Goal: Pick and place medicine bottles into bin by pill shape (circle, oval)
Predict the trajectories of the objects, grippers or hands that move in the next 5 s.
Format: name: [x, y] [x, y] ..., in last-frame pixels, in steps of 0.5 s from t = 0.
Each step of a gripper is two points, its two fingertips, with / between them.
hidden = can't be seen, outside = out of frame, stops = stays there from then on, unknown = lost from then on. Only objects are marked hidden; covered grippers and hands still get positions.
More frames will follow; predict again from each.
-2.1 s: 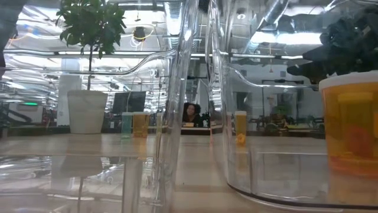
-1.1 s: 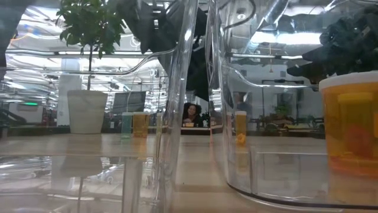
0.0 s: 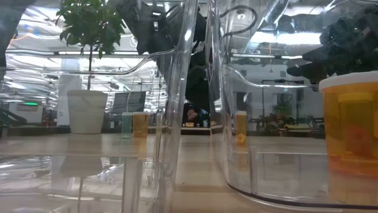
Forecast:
pink pill bottle: [226, 125] [226, 125] [226, 125] [232, 79] [237, 32] hidden hidden hidden hidden [2, 129] [2, 129]
robot's left gripper: [216, 115]/[218, 116] [217, 115]/[218, 116] [218, 114]/[219, 115] [225, 91]/[226, 90] [237, 19]/[238, 13] outside outside outside [18, 71]/[10, 67] [8, 88]/outside [9, 88]/outside

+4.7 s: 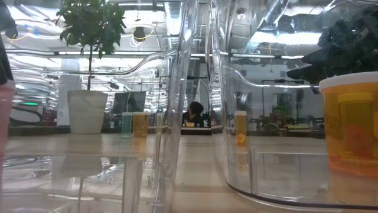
robot's left gripper: [8, 88]/outside [10, 88]/outside [40, 62]/[27, 48] [116, 16]/[124, 13] [119, 48]/[129, 42] [129, 84]/[136, 82] [132, 105]/[139, 107] [131, 110]/[138, 113] [130, 114]/[135, 116] stops

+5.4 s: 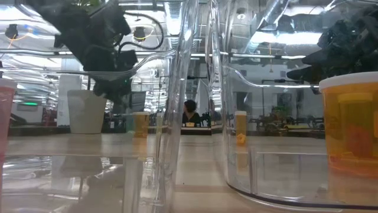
green pill bottle: [131, 121] [154, 64] hidden [4, 21] hidden [2, 54] [37, 47] [79, 79] [87, 116] [92, 124] [92, 123]
robot's left gripper: [136, 111]/[139, 111] [162, 57]/[165, 53] outside outside outside [11, 43]/outside [57, 29]/[39, 10] [102, 65]/[95, 56] [107, 88]/[99, 82] [112, 92]/[105, 89] [111, 96]/[100, 92]

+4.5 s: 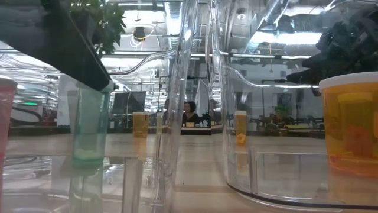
robot's left gripper: [112, 92]/[105, 89] [111, 96]/[100, 92] [115, 94]/[102, 85] [156, 17]/[158, 3] [188, 34]/[193, 28] [173, 83]/[177, 84] [173, 101]/[178, 105] [168, 108]/[172, 111] [167, 117]/[170, 121] stops

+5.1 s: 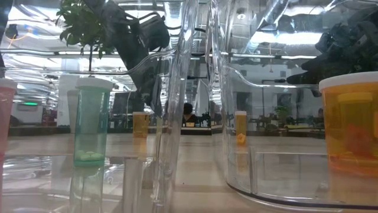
pale yellow pill bottle: [160, 125] [161, 123] hidden hidden hidden hidden [10, 109] [9, 121] [3, 125] stops
robot's left gripper: [169, 118]/[170, 119] [171, 116]/[172, 117] [185, 62]/[187, 59] outside outside outside [12, 88]/outside [16, 92]/outside [14, 101]/outside [75, 45]/[61, 16] [192, 31]/[199, 23]

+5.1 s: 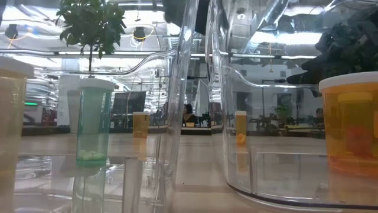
orange pill bottle: [241, 128] [241, 128] [241, 128] [241, 128] [244, 121] [251, 107] [254, 88] [256, 68] [260, 65] [264, 71] [283, 80]
robot's left gripper: [214, 36]/[221, 29] [239, 86]/[246, 86] [242, 110]/[248, 112] [238, 115]/[242, 117] [239, 115]/[242, 116] [247, 102]/[250, 103] [270, 33]/[275, 27] [262, 7]/outside [265, 54]/[273, 46] [256, 61]/[262, 55] [296, 73]/[305, 67]

